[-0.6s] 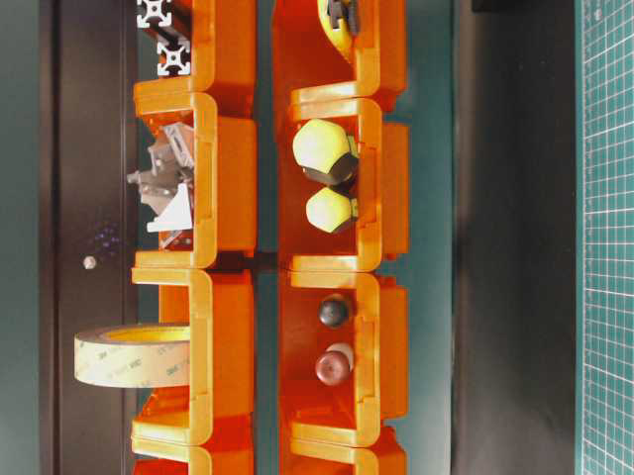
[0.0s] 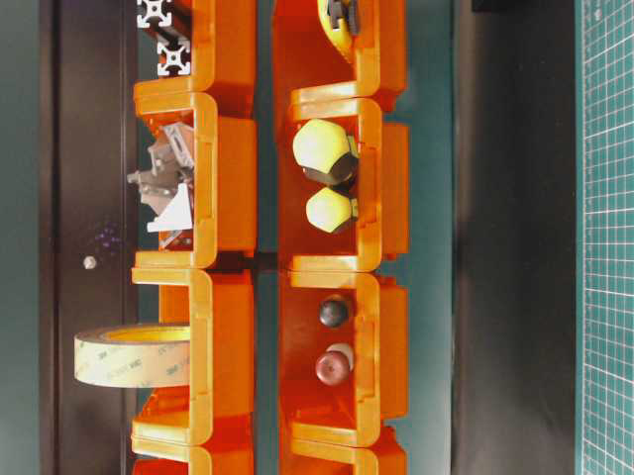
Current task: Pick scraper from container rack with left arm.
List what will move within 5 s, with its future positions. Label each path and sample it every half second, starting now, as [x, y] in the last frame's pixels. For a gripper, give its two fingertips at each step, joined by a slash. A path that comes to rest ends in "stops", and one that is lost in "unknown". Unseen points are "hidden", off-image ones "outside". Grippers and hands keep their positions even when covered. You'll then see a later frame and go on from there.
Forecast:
wooden-handled metal scraper: hidden hidden hidden hidden hidden hidden hidden hidden [250, 382] [354, 301] [457, 220]

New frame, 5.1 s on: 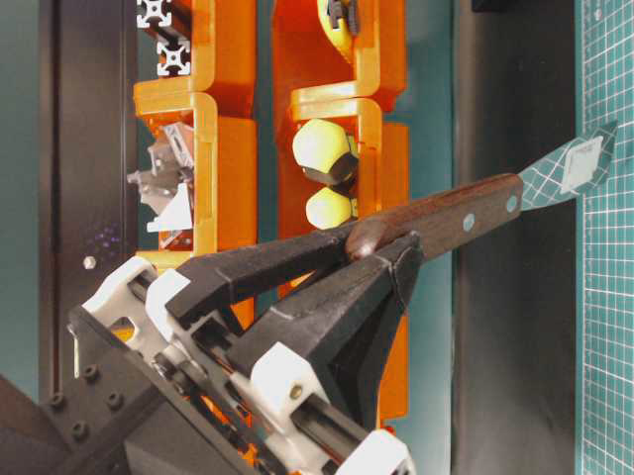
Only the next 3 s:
wooden-handled metal scraper: [477, 204] [532, 195] [587, 186] [622, 179] [625, 175] stops
black two-finger gripper: [376, 224]/[415, 240] [450, 306]/[494, 331] [523, 389]/[572, 421] [567, 438]/[619, 473] outside outside outside

